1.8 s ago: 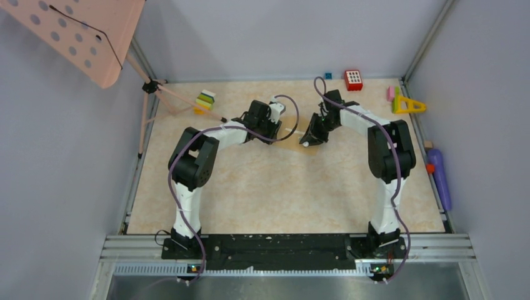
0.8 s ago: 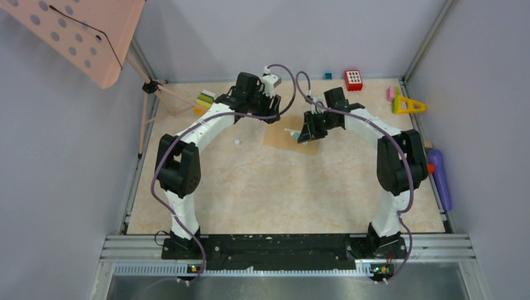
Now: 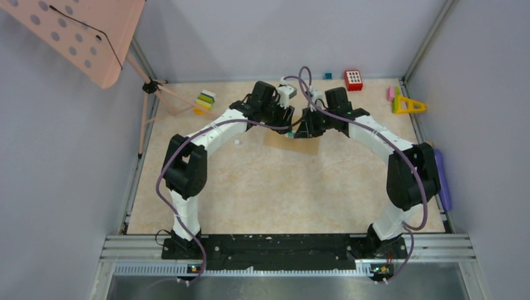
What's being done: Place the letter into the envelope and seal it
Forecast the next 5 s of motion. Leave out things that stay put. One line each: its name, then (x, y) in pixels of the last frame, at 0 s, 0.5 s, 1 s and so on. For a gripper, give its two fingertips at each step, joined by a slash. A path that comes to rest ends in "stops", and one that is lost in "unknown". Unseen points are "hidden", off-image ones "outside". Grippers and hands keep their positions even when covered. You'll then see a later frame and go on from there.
green and white glue stick: (293, 135) (298, 127) (300, 123) (294, 130) (293, 132) (290, 132) (288, 131) (292, 132) (295, 136) (293, 136) (290, 137)
robot's left gripper: (283, 125)/(292, 131) (279, 127)/(288, 133) (269, 136)/(274, 137) (272, 142)/(273, 142) stops
robot's right gripper: (296, 135)/(298, 135) (306, 124)/(309, 124) (300, 122)/(304, 121) (294, 130)/(297, 129) (293, 132)/(296, 131) (290, 132)/(293, 131) (284, 133)/(287, 132) (291, 130)/(295, 129) (293, 137)/(296, 136) (291, 137)/(294, 136) (287, 139)/(290, 138)

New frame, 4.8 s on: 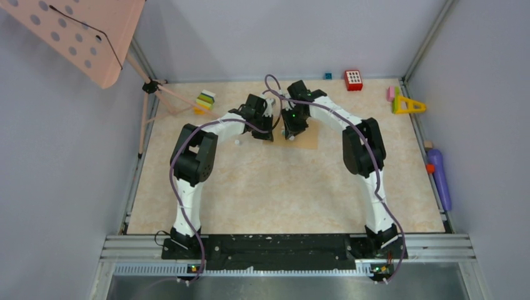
green and white glue stick: (289, 136) (293, 139) (297, 141) (297, 141) (299, 139) (304, 137) (298, 137) (289, 137) (289, 134) (291, 132) (296, 131)
robot's left gripper: (272, 140)/(273, 140) (272, 140)/(273, 140) (272, 140)/(273, 140) (272, 140)/(273, 140) (272, 140)/(273, 140) (272, 140)/(273, 140) (271, 135)/(279, 136) (274, 118)/(282, 120) (282, 128)/(287, 130) (282, 130)/(287, 131) (275, 131)/(281, 133)
robot's right gripper: (287, 138)/(290, 138) (292, 138)/(295, 137) (298, 143)/(301, 142) (294, 142)/(297, 142) (297, 141)/(301, 141) (303, 139)/(306, 139) (299, 140)/(302, 140) (290, 140)/(292, 139) (288, 137)/(291, 136) (292, 126)/(294, 126) (296, 125)/(300, 124)

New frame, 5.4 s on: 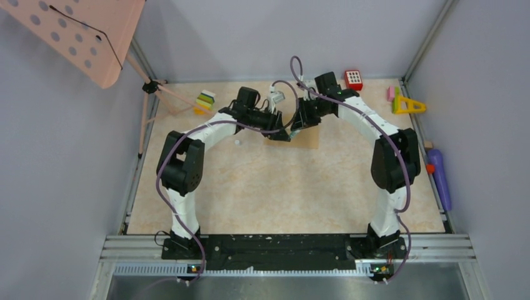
robot's left gripper: (287, 136)/(291, 139) (288, 139)/(291, 144) (289, 146)/(290, 148) (289, 144)/(291, 147) (291, 144)/(292, 146) (291, 144)/(292, 145) (291, 144)/(292, 145) (274, 131)/(279, 133) (275, 133)/(275, 133) (273, 138)/(273, 138) (272, 137)/(272, 137)

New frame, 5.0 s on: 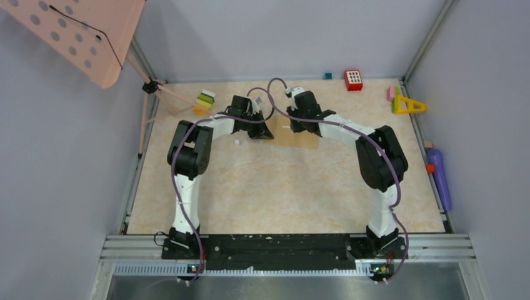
robot's right gripper: (292, 126)/(295, 125) (296, 127)/(300, 126) (290, 127)/(293, 126) (290, 129)/(293, 127) (296, 127)/(300, 126) (300, 126)/(303, 125) (286, 124)/(289, 123) (284, 127)/(288, 127) (294, 128)/(297, 127) (296, 126)/(300, 125) (282, 122)/(286, 121)

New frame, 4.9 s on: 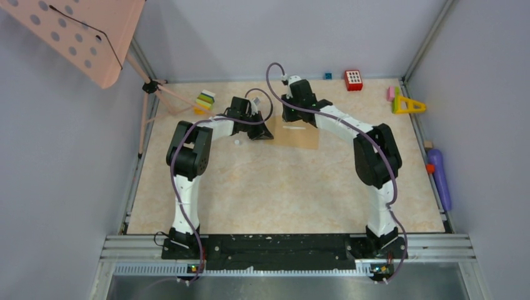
green and white glue stick: hidden hidden hidden hidden hidden (337, 128) (348, 155) stops
robot's right gripper: (284, 117)/(287, 116) (282, 127)/(285, 126) (288, 129)/(291, 128) (295, 132)/(298, 131) (302, 132)/(305, 131) (334, 127)/(338, 125) (346, 155)/(349, 153) (343, 158)/(349, 154) (342, 154)/(350, 149) (335, 139)/(345, 136) (324, 130)/(333, 131)

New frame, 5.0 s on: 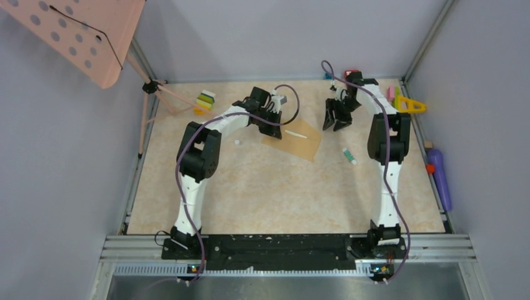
brown paper envelope: (295, 138) (295, 138) (295, 138) (296, 141) (297, 142) (299, 145) (299, 146) (299, 147) stops
robot's left gripper: (280, 137)/(280, 137) (274, 140)/(274, 140) (272, 142)/(272, 142) (271, 141)/(271, 141) (273, 140)/(273, 140) (276, 138)/(278, 139) (284, 140)/(286, 140) (288, 146)/(289, 146) stops
robot's right gripper: (323, 130)/(333, 131) (308, 116)/(317, 118) (296, 119)/(303, 122) (296, 128)/(302, 133) (297, 129)/(302, 134) (302, 133)/(310, 137) (304, 130)/(312, 133) (302, 131)/(309, 134) (297, 139)/(301, 142) (299, 147)/(300, 148) (296, 149)/(296, 149)

